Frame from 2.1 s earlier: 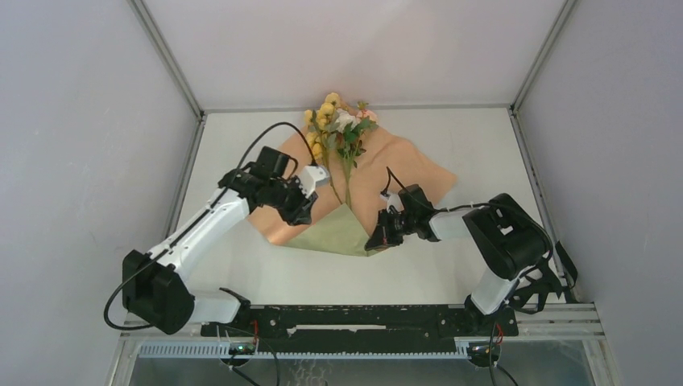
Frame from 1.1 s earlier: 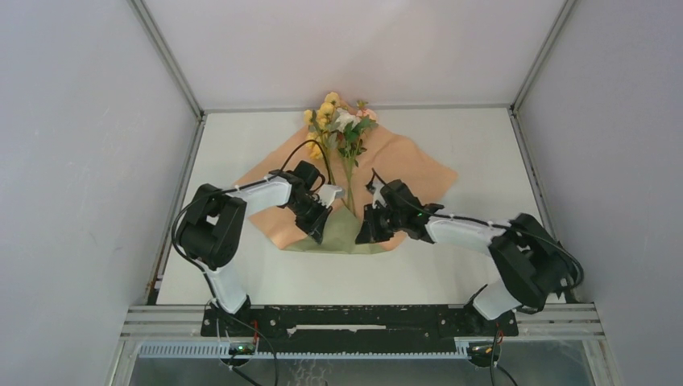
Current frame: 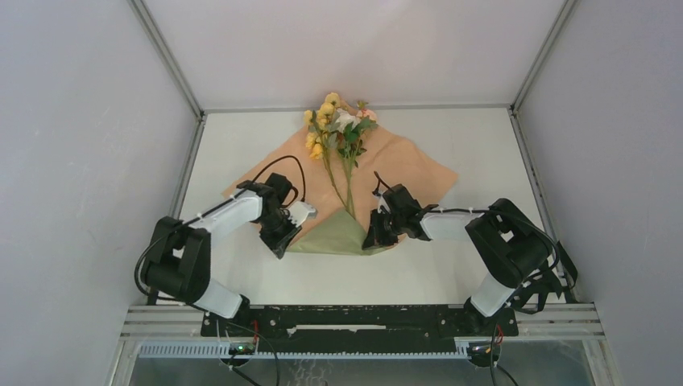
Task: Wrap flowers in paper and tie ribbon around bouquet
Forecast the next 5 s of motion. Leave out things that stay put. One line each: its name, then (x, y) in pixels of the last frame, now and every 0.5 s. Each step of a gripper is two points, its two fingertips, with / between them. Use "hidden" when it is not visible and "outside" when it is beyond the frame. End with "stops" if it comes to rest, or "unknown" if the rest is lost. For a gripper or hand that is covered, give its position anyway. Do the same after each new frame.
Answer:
robot's left gripper: (280, 255)/(282, 257) (331, 238)/(333, 239) (333, 242)/(335, 243) (334, 242)/(336, 243) (335, 240)/(339, 243) (334, 240)/(339, 243) (334, 240)/(339, 243) (347, 232)/(352, 237) (353, 229)/(359, 233) stops
robot's right gripper: (363, 247)/(363, 247) (364, 248)/(364, 248) (392, 253)/(396, 254) (384, 252)/(395, 259) (383, 243)/(391, 249) (380, 240)/(389, 245) (377, 240)/(379, 241) (378, 232)/(378, 232) (378, 235)/(392, 241) (372, 241)/(385, 249) (381, 227)/(381, 227)

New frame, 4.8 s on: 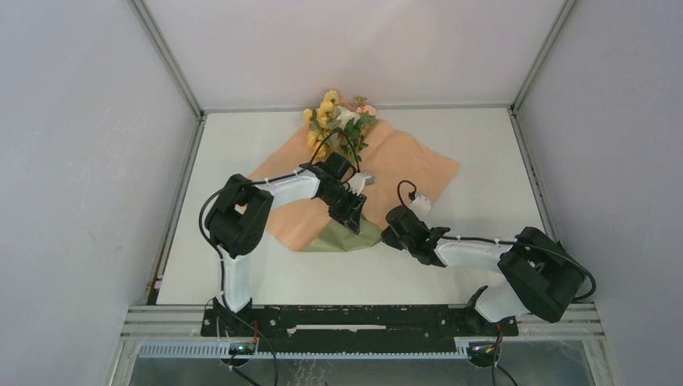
peach and green wrapping paper: (343, 186) (342, 179) (333, 181) (325, 184) (319, 185) (322, 184) (330, 180) (337, 176) (342, 174) (339, 175) (331, 178)
robot's left gripper: (352, 228)/(358, 232) (332, 213)/(344, 221) (331, 240)/(339, 245) (340, 243)/(340, 243) (337, 237)/(337, 237) (336, 234)/(336, 234) (336, 233)/(336, 233) (334, 232)/(335, 232) (343, 216)/(346, 220) (355, 223)/(359, 224) (353, 220)/(357, 221)
robot's right gripper: (383, 234)/(384, 234) (387, 226)/(387, 226) (385, 221)/(385, 221) (372, 220)/(372, 220) (348, 227)/(350, 225) (369, 236)/(395, 231) (372, 227)/(387, 229) (384, 225)/(384, 225) (385, 225)/(385, 225) (377, 222)/(377, 222) (349, 224)/(349, 224)

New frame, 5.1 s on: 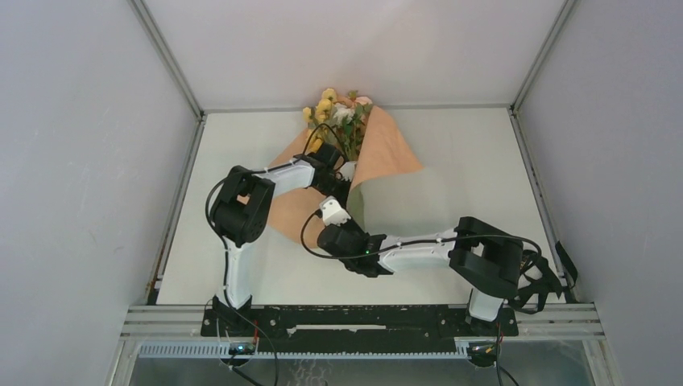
peach and green wrapping paper: (329, 179) (335, 180) (341, 181) (343, 181) (345, 182) (346, 183) (341, 182) (336, 181) (331, 181) (327, 184) (325, 186)
robot's left gripper: (352, 219)/(356, 220) (352, 219)/(356, 220) (352, 219)/(356, 220) (358, 221)/(363, 225) (360, 222)/(365, 226) (360, 222)/(365, 226) (360, 221)/(365, 225) (361, 220)/(366, 222) (360, 216)/(365, 215) (351, 210)/(359, 208) (326, 208)/(337, 207)
robot's right gripper: (347, 226)/(352, 223) (368, 229)/(385, 226) (389, 223)/(390, 223) (387, 229)/(387, 229) (388, 222)/(401, 224) (414, 197)/(423, 204) (427, 181)/(427, 181) (400, 165)/(400, 165) (363, 171)/(363, 171) (345, 184)/(345, 184) (343, 185)/(343, 185)

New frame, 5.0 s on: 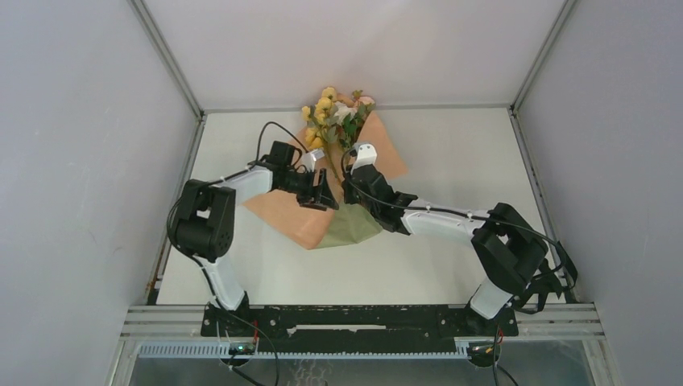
peach and green wrapping paper: (326, 186) (328, 186) (335, 186) (342, 186) (347, 191) stops
yellow flowers: (322, 125) (322, 125) (322, 126) (322, 128) (321, 135) stops
robot's left gripper: (328, 209)/(338, 207) (326, 214)/(339, 217) (336, 233)/(343, 237) (342, 249)/(342, 249) (336, 257)/(336, 257) (335, 253)/(335, 253) (332, 250)/(332, 250) (328, 250)/(329, 253) (304, 240)/(307, 249) (333, 259)/(334, 261) (325, 262)/(325, 264)
robot's right gripper: (343, 184)/(343, 184) (340, 181)/(340, 181) (406, 187)/(417, 189) (410, 188)/(417, 189) (375, 213)/(378, 213) (377, 229)/(381, 229) (381, 241)/(392, 239) (378, 250)/(378, 250) (378, 252)/(378, 252) (379, 251)/(379, 251) (387, 246)/(387, 246)

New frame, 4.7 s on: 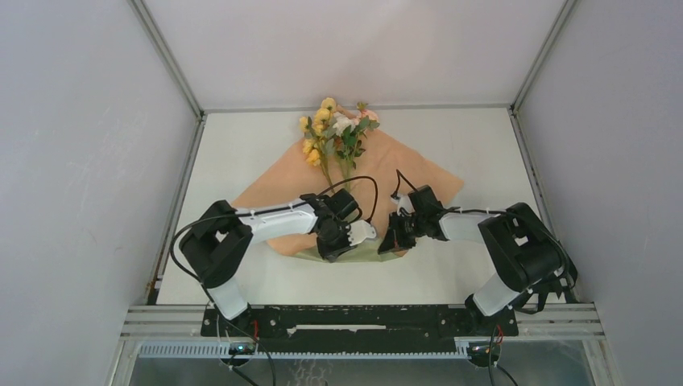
robot's left gripper: (331, 259)/(332, 260) (325, 263)/(325, 265) (324, 264)/(325, 266) (291, 274)/(293, 276) (295, 251)/(295, 251) (311, 245)/(311, 245) (291, 263)/(291, 263) (317, 246)/(317, 247) (313, 256)/(312, 259) (298, 263)/(298, 267) (346, 217)/(350, 225)
robot's right gripper: (379, 250)/(379, 250) (399, 231)/(403, 231) (371, 259)/(371, 259) (380, 256)/(380, 256) (382, 256)/(382, 256) (382, 256)/(382, 256) (386, 255)/(386, 255) (388, 256)/(388, 256) (388, 255)/(388, 255) stops

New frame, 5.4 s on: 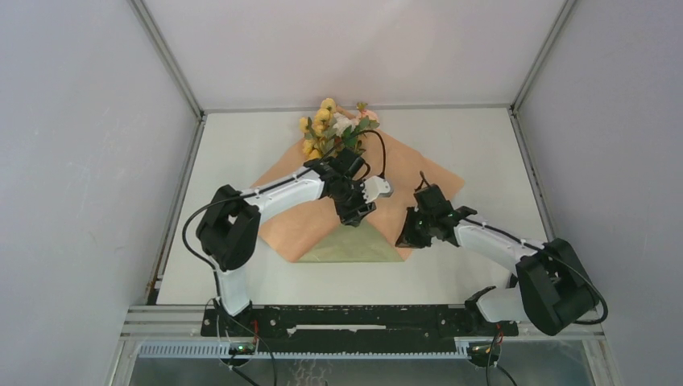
peach and green wrapping paper: (348, 194) (348, 194) (348, 194) (342, 189) (336, 185) (341, 186) stops
robot's left gripper: (354, 213)/(358, 225) (355, 219)/(357, 229) (353, 233)/(356, 238) (352, 228)/(354, 233) (353, 225)/(356, 230) (353, 226)/(357, 230) (353, 226)/(357, 231) (353, 225)/(357, 231) (344, 214)/(352, 224) (345, 221)/(354, 229) (345, 221)/(354, 229)
robot's right gripper: (398, 244)/(399, 245) (423, 218)/(435, 224) (423, 222)/(432, 228) (414, 201)/(414, 201) (394, 188)/(401, 189) (391, 249)/(402, 257) (374, 242)/(383, 252) (387, 240)/(387, 240) (390, 230)/(390, 230) (377, 228)/(386, 227) (374, 233)/(386, 234)

